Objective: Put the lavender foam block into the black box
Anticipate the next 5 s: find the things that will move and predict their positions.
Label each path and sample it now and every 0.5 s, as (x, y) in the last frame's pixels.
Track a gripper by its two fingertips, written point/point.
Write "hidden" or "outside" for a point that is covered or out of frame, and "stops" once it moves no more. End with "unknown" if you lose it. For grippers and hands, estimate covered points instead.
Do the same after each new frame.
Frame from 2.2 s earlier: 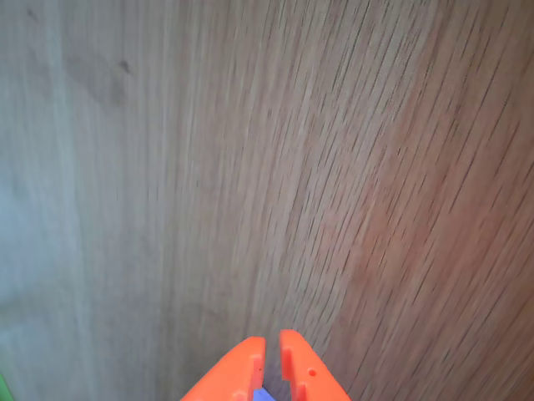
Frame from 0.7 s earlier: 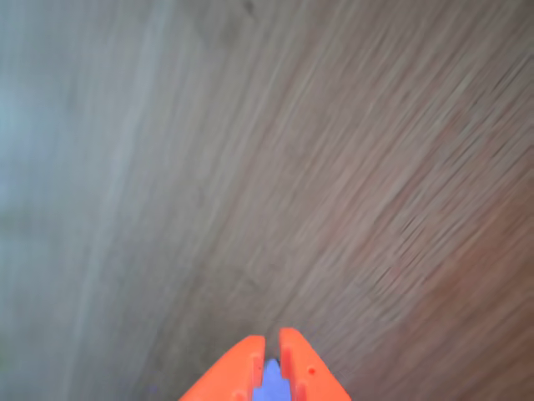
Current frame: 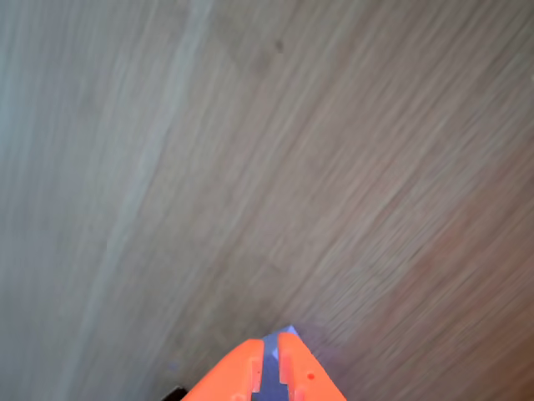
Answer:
lavender foam block: (297, 376) (308, 397) (318, 365) (327, 323) (334, 283) (326, 250) (309, 222) (292, 194) (293, 213) (299, 245) (302, 264)

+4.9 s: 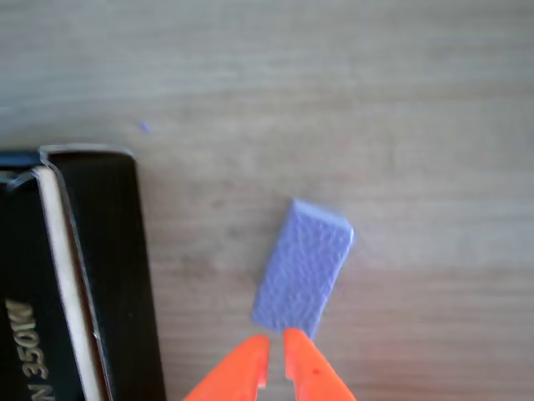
lavender foam block: (303, 270) (300, 241) (296, 224) (294, 251) (325, 271) (347, 289) (328, 299) (309, 310) (288, 319) (268, 328) (267, 336)
orange gripper: (264, 336)/(290, 329) (263, 335)/(290, 328) (263, 336)/(291, 328) (259, 338)/(292, 332) (232, 334)/(290, 330) (205, 330)/(289, 329) (176, 332)/(289, 329) (147, 333)/(290, 329) (133, 334)/(290, 329) (138, 332)/(290, 329) (130, 332)/(290, 327)

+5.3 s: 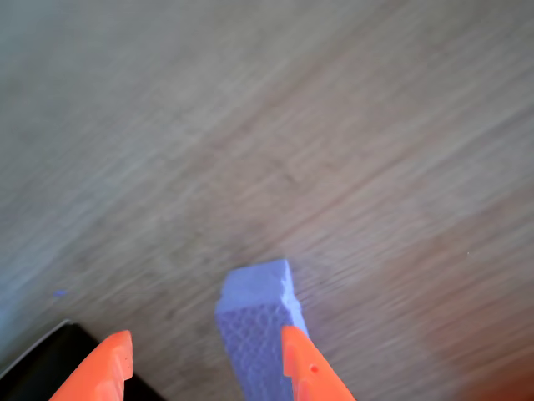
lavender foam block: (266, 340) (261, 306) (255, 272) (249, 238) (250, 239) (251, 239) (249, 242) (239, 252) (229, 262) (232, 274) (234, 285)
orange gripper: (126, 332)/(290, 327) (131, 332)/(291, 328) (135, 333)/(292, 329) (140, 334)/(293, 330) (145, 333)/(292, 329) (150, 331)/(292, 328) (149, 331)/(291, 327) (122, 336)/(292, 328) (94, 341)/(292, 328) (102, 338)/(292, 327) (109, 335)/(292, 326)

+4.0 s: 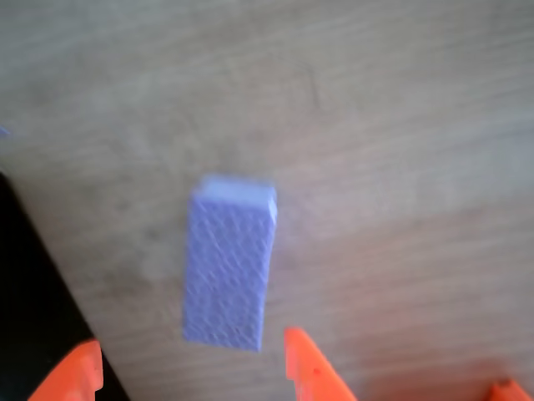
lavender foam block: (229, 262) (232, 274) (234, 285) (239, 296) (246, 307) (253, 317) (257, 322) stops
orange gripper: (94, 341)/(292, 328) (102, 338)/(292, 327) (109, 335)/(292, 326) (130, 334)/(294, 326) (160, 333)/(298, 328) (191, 333)/(302, 329) (203, 333)/(304, 331) stops

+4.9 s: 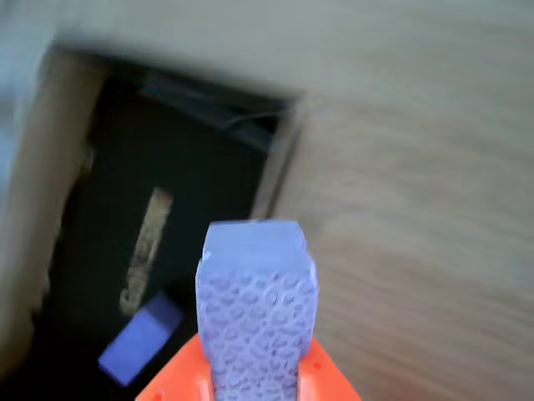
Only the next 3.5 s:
lavender foam block: (256, 322) (247, 322) (238, 322) (229, 322) hidden hidden hidden hidden
orange gripper: (203, 332)/(304, 330) (222, 333)/(299, 330) (241, 334)/(294, 329) (260, 336)/(289, 329) stops

